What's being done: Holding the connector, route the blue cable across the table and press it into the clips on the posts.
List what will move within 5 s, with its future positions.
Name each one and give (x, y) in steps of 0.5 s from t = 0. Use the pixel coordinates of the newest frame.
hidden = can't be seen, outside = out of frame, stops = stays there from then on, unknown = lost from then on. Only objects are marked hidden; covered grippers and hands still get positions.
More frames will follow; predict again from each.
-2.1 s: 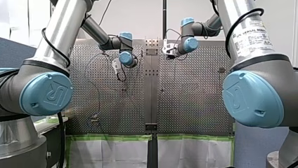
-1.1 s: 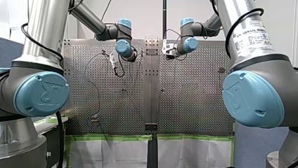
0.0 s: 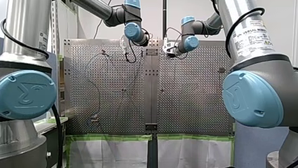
blue cable with connector: (116, 77) (116, 77) (116, 77) (116, 77) (116, 77) (117, 77) (117, 78) (117, 78) (118, 79) (120, 80) (121, 81)
robot's left gripper: (146, 41) (151, 44) (152, 49) (153, 51) (153, 60) (153, 59) (151, 61) (152, 67) (153, 76) (153, 95) (156, 92)
robot's right gripper: (168, 55) (168, 55) (168, 55) (168, 55) (168, 55) (168, 55) (168, 58) (170, 66) (172, 78) (174, 89) (176, 89)

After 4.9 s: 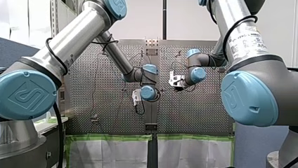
robot's left gripper: (156, 94) (155, 91) (157, 91) (155, 90) (154, 92) (155, 95) (161, 92) (171, 87) (171, 92) (172, 98) (174, 91)
robot's right gripper: (176, 89) (178, 91) (179, 89) (182, 90) (181, 90) (183, 90) (186, 91) stops

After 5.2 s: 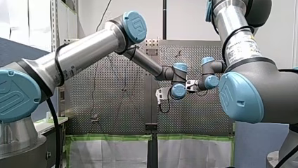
blue cable with connector: (125, 82) (125, 82) (125, 82) (126, 82) (126, 82) (126, 80) (127, 79) stops
robot's left gripper: (175, 92) (176, 89) (172, 96) (174, 96) (174, 89) (175, 76) (171, 62) (173, 57) (171, 53) (172, 51) (172, 56)
robot's right gripper: (187, 90) (187, 90) (187, 90) (187, 90) (188, 87) (188, 74) (190, 63) (190, 58) (189, 51) stops

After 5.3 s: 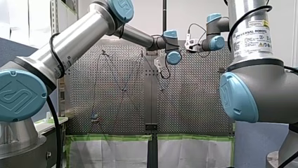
robot's left gripper: (173, 56) (174, 60) (173, 61) (171, 62) (171, 56) (181, 58) (173, 51) (162, 44) (154, 36) (150, 28) (147, 37)

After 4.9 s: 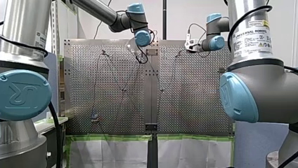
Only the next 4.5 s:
robot's left gripper: (147, 36) (146, 42) (144, 49) (140, 59) (135, 70) (134, 72) stops

